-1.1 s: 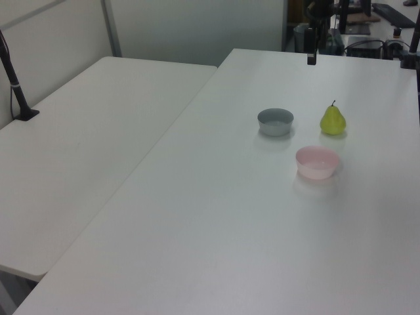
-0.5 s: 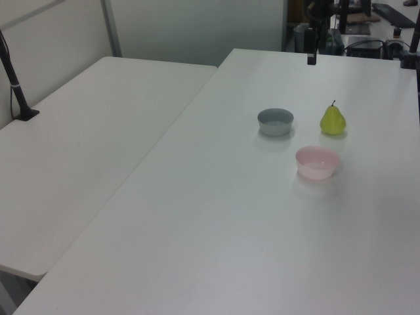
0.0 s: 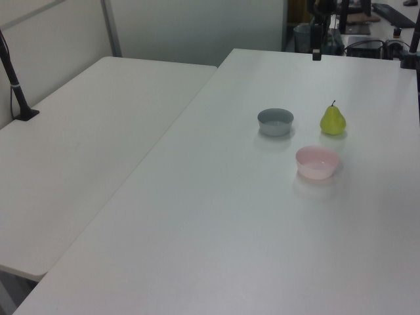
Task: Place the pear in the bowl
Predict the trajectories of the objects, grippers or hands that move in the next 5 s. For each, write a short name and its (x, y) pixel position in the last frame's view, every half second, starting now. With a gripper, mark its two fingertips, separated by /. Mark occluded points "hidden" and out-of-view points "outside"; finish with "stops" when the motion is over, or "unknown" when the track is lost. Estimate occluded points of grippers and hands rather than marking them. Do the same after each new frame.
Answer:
green pear: (333, 121) (333, 121) (333, 121) (333, 121) (333, 120) (334, 120) (336, 105) (332, 104) (320, 126) (317, 143) (315, 153)
gripper: (323, 45)/(318, 59) (335, 56)/(333, 70) (340, 89)/(341, 103) (336, 109)/(338, 124) (334, 115)/(335, 128) (334, 116)/(335, 128) (335, 102)/(337, 115) (331, 97)/(333, 110) (320, 121)/(321, 136) (316, 137)/(317, 154) (314, 145)/(314, 162)

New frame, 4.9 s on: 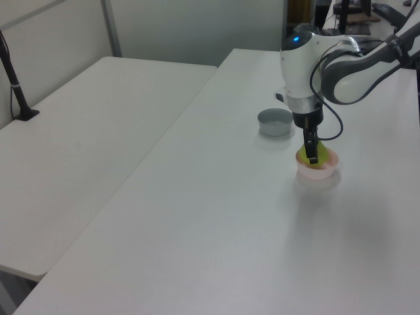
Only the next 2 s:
gripper: (314, 145)/(314, 162) (313, 140)/(314, 161) (314, 114)/(312, 135) (312, 64)/(304, 79) (320, 37)/(312, 50)

